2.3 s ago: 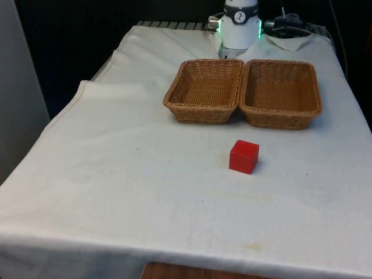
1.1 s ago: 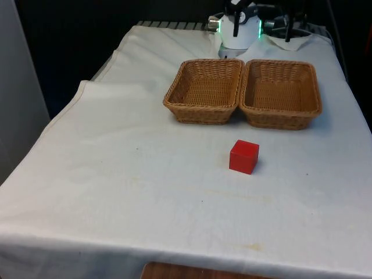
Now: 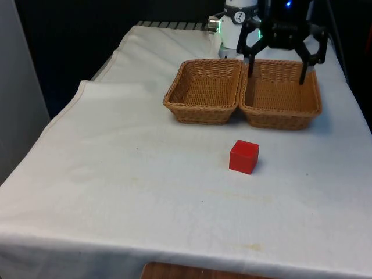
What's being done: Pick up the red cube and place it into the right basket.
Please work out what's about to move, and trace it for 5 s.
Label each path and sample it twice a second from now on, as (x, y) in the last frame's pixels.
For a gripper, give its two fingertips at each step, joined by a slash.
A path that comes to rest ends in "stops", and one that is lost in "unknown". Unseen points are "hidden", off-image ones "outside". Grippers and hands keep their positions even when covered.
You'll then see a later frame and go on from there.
red cube: (244, 157) (244, 157) (244, 157) (244, 157) (244, 157) (244, 157) (244, 157) (244, 157) (243, 157) (248, 139) (253, 118)
black two-finger gripper: (249, 76)/(301, 84) (241, 93)/(291, 100) (234, 108)/(282, 116) (231, 117)/(277, 125) (230, 131)/(274, 139) (223, 141)/(266, 150) (221, 151)/(264, 159) (221, 158)/(264, 167) (228, 163)/(256, 169) (234, 146)/(262, 150) (239, 127)/(268, 130)

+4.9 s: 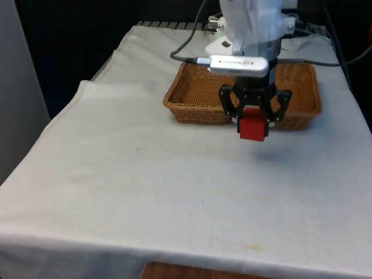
red cube: (253, 124) (255, 101) (256, 89) (252, 83) (246, 77) (241, 71) (228, 73) (214, 72) (209, 82) stops
black two-finger gripper: (238, 132)/(267, 136) (240, 110)/(269, 113) (242, 97)/(271, 99) (239, 91)/(266, 92) (234, 85)/(260, 86) (229, 79)/(253, 80) (217, 80)/(239, 81) (204, 80)/(226, 80) (198, 88)/(220, 91) stops

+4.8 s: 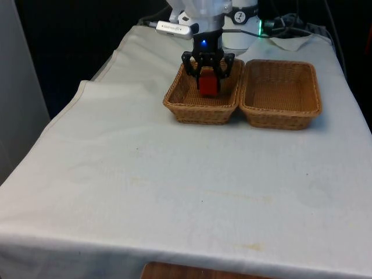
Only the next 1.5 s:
black two-finger gripper: (198, 89)/(219, 91) (192, 85)/(224, 88) (193, 83)/(227, 85) (206, 71)/(242, 71)

